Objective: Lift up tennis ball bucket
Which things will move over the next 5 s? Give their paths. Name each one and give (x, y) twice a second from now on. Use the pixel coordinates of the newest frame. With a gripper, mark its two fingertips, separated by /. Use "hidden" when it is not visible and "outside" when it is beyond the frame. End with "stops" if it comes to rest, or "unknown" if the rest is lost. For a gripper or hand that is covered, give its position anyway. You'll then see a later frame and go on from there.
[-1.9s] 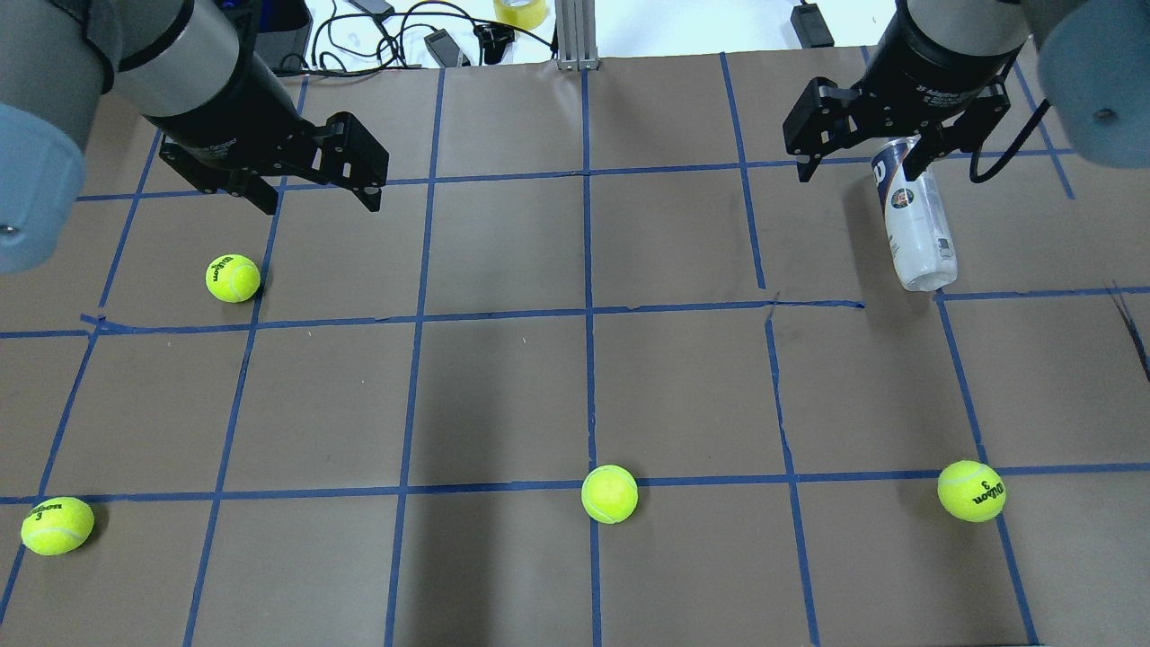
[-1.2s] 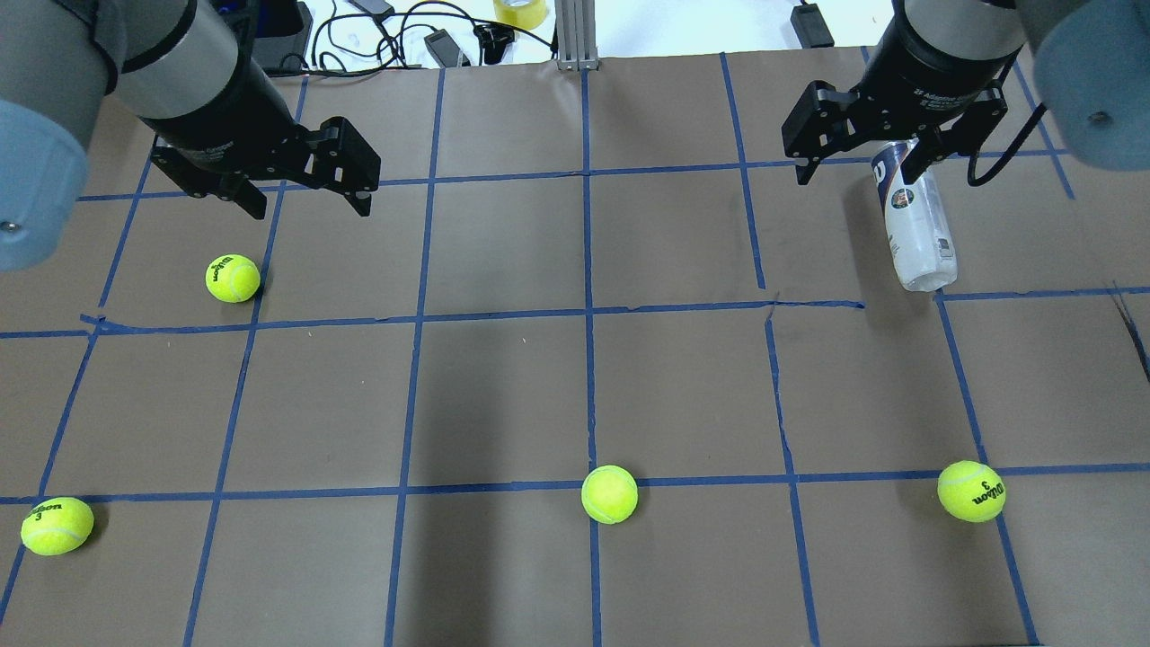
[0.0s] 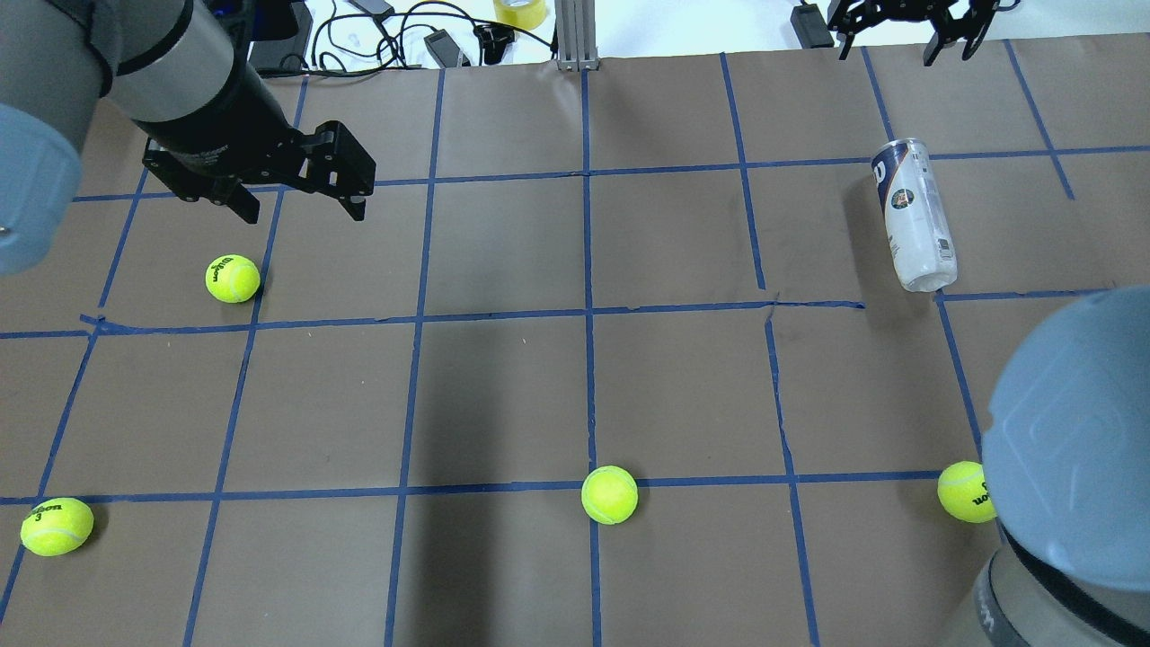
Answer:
white and navy tennis ball can: (915, 214) (915, 214) (915, 214) (915, 214) (896, 204) (868, 190) (839, 176) (760, 174) (658, 202) (583, 242) (546, 268)
robot's right gripper: (847, 53)/(925, 59) (871, 79)/(941, 86) (891, 131)/(957, 132) (882, 155)/(942, 148) (871, 171)/(927, 165) (877, 163)/(923, 158) (804, 132)/(845, 116) (681, 155)/(705, 121) (573, 210)/(578, 166) (508, 262)/(508, 219) (475, 285)/(476, 242)

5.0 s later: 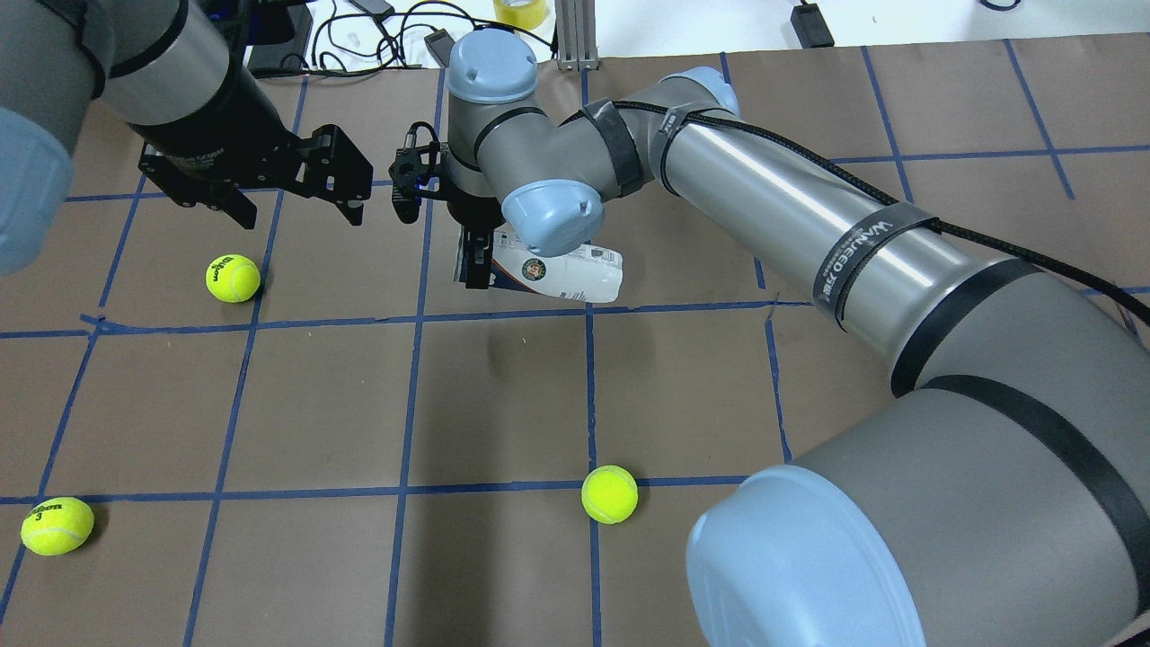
white and navy tennis ball can: (546, 268) (529, 287) (523, 295) (523, 295) (523, 295) (523, 295) (524, 295) (532, 291) (531, 263) (535, 222) (514, 197)
robot's left gripper: (258, 221)/(355, 215) (258, 221)/(356, 216) (264, 223)/(359, 217) (307, 244)/(387, 232) (368, 270)/(431, 257) (412, 282)/(464, 271) (442, 296)/(487, 282) (482, 284)/(499, 277) (503, 257)/(506, 255) (522, 196)/(525, 194) (516, 169)/(519, 167)
robot's right gripper: (475, 285)/(476, 242) (471, 304)/(472, 254) (486, 286)/(486, 231) (548, 221)/(558, 166) (687, 146)/(718, 93) (733, 118)/(784, 70) (756, 98)/(826, 56) (774, 100)/(861, 74) (793, 101)/(890, 85) (796, 106)/(897, 106) (799, 102)/(903, 111)

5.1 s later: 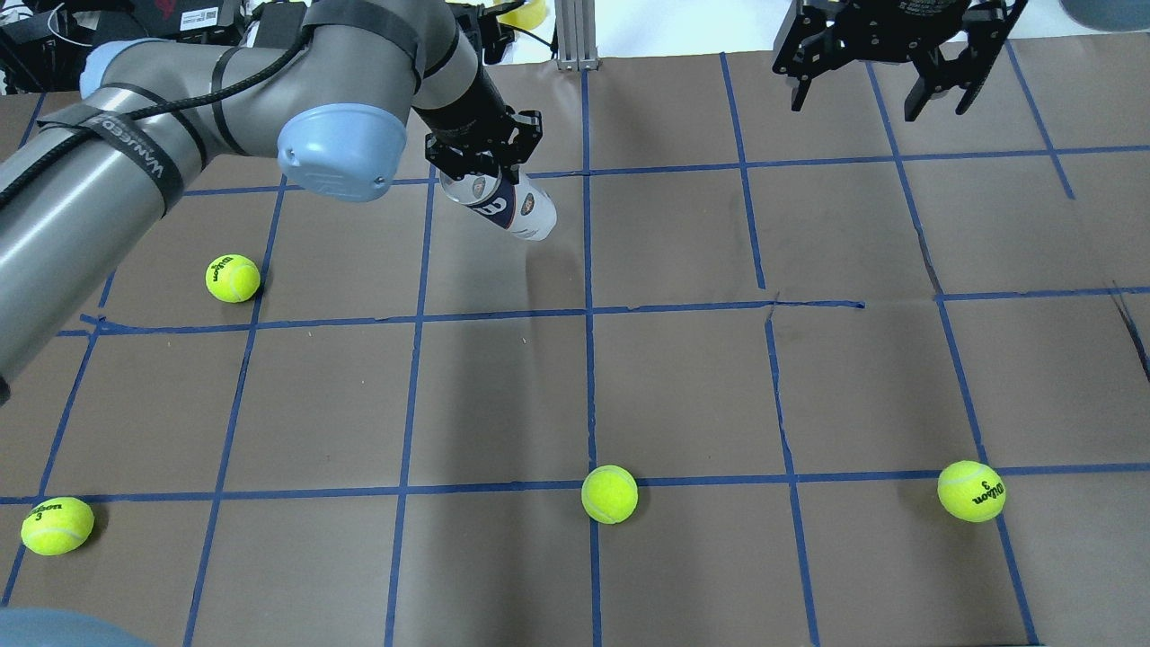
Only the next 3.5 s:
white and navy tennis ball can: (501, 198) (500, 215) (510, 215) (521, 213) stops
robot's left gripper: (509, 176)/(513, 175) (509, 198)/(512, 198) (533, 208)/(537, 209) (539, 208)/(545, 210) (513, 160)/(576, 174) (464, 130)/(553, 144) (409, 198)/(505, 197) (300, 213)/(401, 208)

